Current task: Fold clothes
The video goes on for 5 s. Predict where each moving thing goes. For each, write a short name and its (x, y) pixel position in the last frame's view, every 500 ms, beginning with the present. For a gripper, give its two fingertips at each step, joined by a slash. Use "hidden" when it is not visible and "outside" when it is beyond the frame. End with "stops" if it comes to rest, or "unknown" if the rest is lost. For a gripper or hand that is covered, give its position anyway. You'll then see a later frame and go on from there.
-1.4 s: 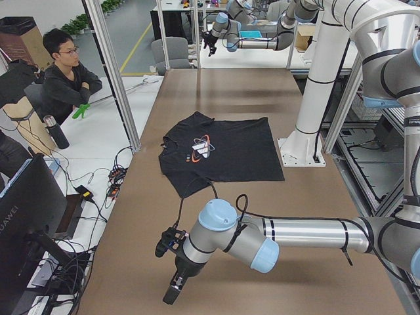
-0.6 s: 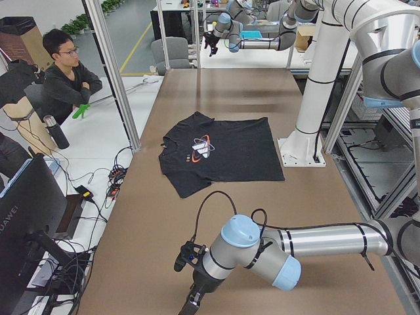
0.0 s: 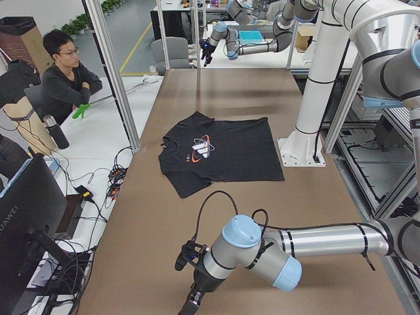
right gripper: (204, 66)/(206, 65) (199, 84)/(201, 83) (194, 102)/(196, 100) (193, 110)/(195, 109) (195, 112)/(196, 111) (193, 113)/(194, 112) (191, 113)/(192, 113) (190, 117)/(192, 117) (192, 124)/(193, 123) (192, 127)/(194, 127) (192, 130)/(194, 128)

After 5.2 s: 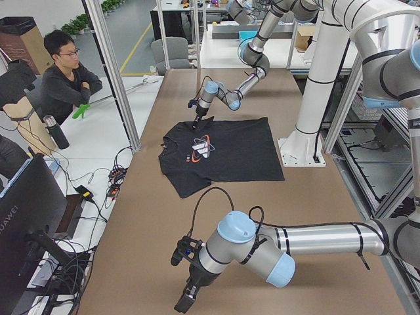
left gripper: (177, 310)/(181, 308) (176, 307)/(180, 305) (174, 304)/(178, 302) (173, 283)/(177, 281) (173, 249)/(177, 248) (173, 216)/(176, 214) (174, 205)/(177, 203) (177, 200)/(180, 199) (178, 192)/(180, 192) (179, 185)/(181, 184) (180, 178)/(182, 177)
right gripper: (192, 131)/(194, 129) (202, 126)/(204, 125) (213, 122)/(215, 120) (216, 119)/(218, 118) stops

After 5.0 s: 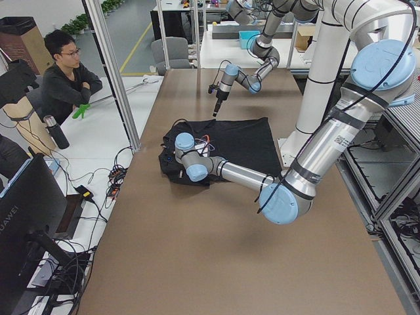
left gripper: (180, 178)/(182, 177) (182, 166)/(184, 165) (185, 154)/(187, 153) (188, 156)/(190, 154) (200, 159)/(202, 155) (222, 160)/(224, 157) (233, 160)/(235, 157) (235, 160)/(237, 157) (239, 160)/(240, 157) stops
right gripper: (213, 117)/(215, 116) (214, 117)/(216, 116) (214, 117)/(216, 117) (215, 119)/(217, 118) (222, 119)/(224, 118) (236, 117)/(238, 117) (253, 118)/(255, 117) (264, 119)/(266, 118) (269, 120)/(271, 119) stops

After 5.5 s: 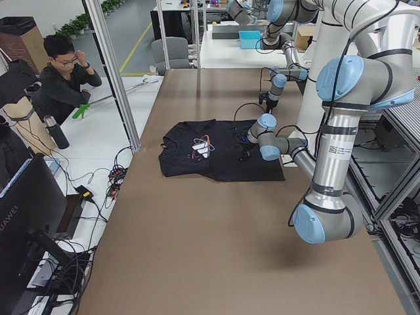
left gripper: (241, 161)/(242, 158) (262, 171)/(262, 168) (280, 180)/(280, 177) (282, 180)/(282, 177) (284, 179)/(284, 177) (285, 179)/(285, 177) (285, 180)/(285, 178) (286, 182)/(286, 180) (286, 183)/(286, 180) (285, 181)/(285, 179) (284, 179)/(285, 177)

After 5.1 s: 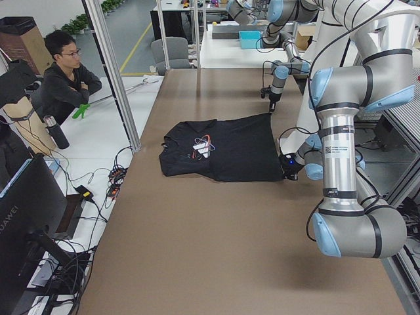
black t-shirt: (223, 149) (221, 148) (218, 148) (212, 147) (203, 146) (199, 146) (195, 146) (193, 148) stops
left gripper: (284, 179)/(285, 177) (276, 168)/(277, 166) (267, 157)/(268, 156) (245, 153)/(246, 152) (214, 153)/(215, 152) (198, 155)/(199, 154) (183, 158)/(184, 157) (177, 166)/(178, 162) (174, 171)/(175, 166) stops
right gripper: (270, 114)/(272, 113) (262, 110)/(264, 110) (254, 107)/(256, 106) (237, 102)/(238, 101) (214, 96)/(216, 95) (201, 99)/(203, 98) (189, 103)/(191, 102) (180, 105)/(183, 105) (180, 108)/(184, 108) (193, 111)/(198, 112) (206, 115)/(211, 116)

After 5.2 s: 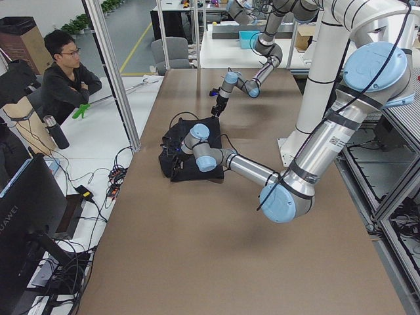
black t-shirt: (192, 150) (193, 150) (209, 147) (230, 142) (236, 140) (236, 140) (236, 140) (236, 141) (235, 142) stops
left gripper: (174, 171)/(175, 166) (174, 169)/(175, 165) (175, 166)/(176, 162) (176, 163)/(177, 160) (187, 165)/(188, 162) (203, 170)/(204, 167) (219, 174)/(220, 172) (224, 176)/(225, 174) (220, 176)/(221, 174) (216, 175)/(218, 173) (214, 175)/(216, 173)
right gripper: (213, 116)/(217, 117) (216, 118)/(218, 119) (238, 117)/(241, 118) (265, 115)/(268, 116) (269, 114)/(273, 114) (262, 113)/(267, 112) (256, 112)/(261, 109) (252, 111)/(258, 108) (251, 110)/(257, 108) stops

